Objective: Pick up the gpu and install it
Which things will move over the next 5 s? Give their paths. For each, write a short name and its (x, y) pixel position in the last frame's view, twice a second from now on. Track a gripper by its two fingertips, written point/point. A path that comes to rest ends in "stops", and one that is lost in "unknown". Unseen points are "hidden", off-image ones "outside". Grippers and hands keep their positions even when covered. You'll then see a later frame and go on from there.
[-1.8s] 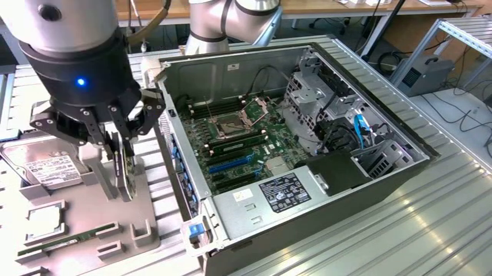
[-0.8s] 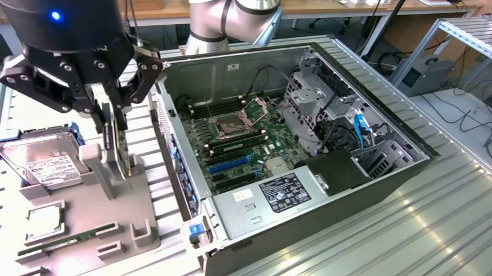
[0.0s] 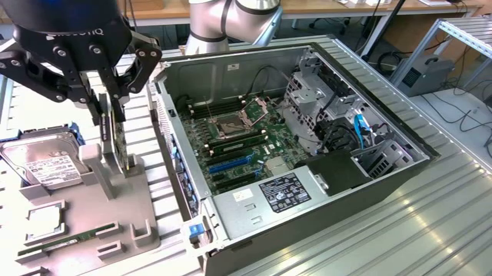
graphics card: (112, 133) (128, 127) (148, 122) (171, 117) (199, 112) (227, 107) (254, 102) (267, 99) (283, 94) (300, 90) (316, 85)
gripper: (118, 115)/(102, 117) (128, 113)/(112, 116) (155, 108)/(140, 110) (174, 105)/(160, 106) (203, 99)/(190, 101) (232, 94)/(221, 95) (253, 90)/(242, 91) (270, 87)/(260, 88) (289, 83)/(279, 84) (311, 79)/(302, 80) (325, 76)/(316, 78)

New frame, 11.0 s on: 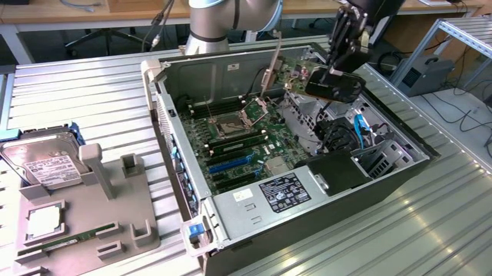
graphics card: (315, 80) (315, 81) (315, 82) (315, 84) (316, 86) (315, 86) (312, 87) (307, 88) (301, 90) (293, 94) (286, 99)
gripper: (327, 74)/(327, 81) (326, 75)/(328, 81) (325, 76)/(328, 82) (324, 77)/(330, 84) (324, 77)/(329, 83) (324, 77)/(329, 83) (323, 78)/(328, 84) (313, 79)/(319, 86) (312, 80)/(317, 86) (301, 83)/(307, 89) (295, 90)/(300, 97)

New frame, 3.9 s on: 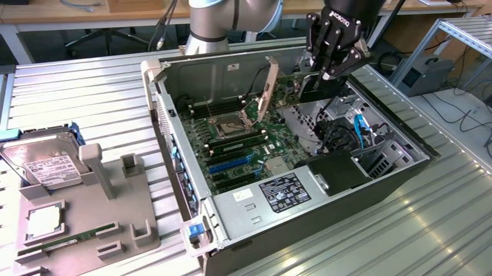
graphics card: (303, 89) (294, 93) (287, 97) (281, 102) (276, 104) (273, 105) (271, 105) (271, 105) (271, 106) (269, 108) (267, 110)
gripper: (313, 79)/(318, 86) (303, 82)/(308, 88) (296, 88)/(301, 95) (291, 93)/(296, 100) (285, 94)/(290, 101) (283, 95)/(288, 101) (281, 95)/(286, 101) (281, 95)/(286, 101) (281, 96)/(285, 102) (277, 97)/(281, 104) (276, 100)/(280, 106)

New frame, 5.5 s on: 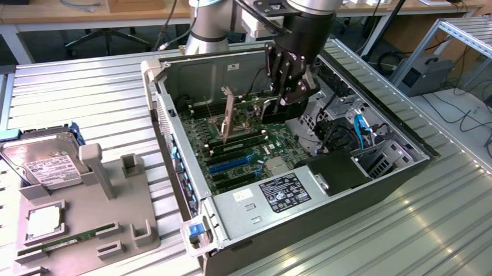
graphics card: (265, 112) (263, 113) (260, 117) (257, 120) (255, 124) (252, 129) (246, 135) (241, 142) (236, 147) (232, 149) (230, 150)
gripper: (275, 102)/(279, 109) (273, 103)/(277, 110) (269, 107)/(273, 113) (266, 110)/(270, 117) (266, 111)/(270, 117) (261, 117)/(265, 124) (257, 124)/(261, 130) (250, 134)/(253, 141) (243, 140)/(246, 146) (238, 141)/(242, 148) (238, 141)/(241, 148)

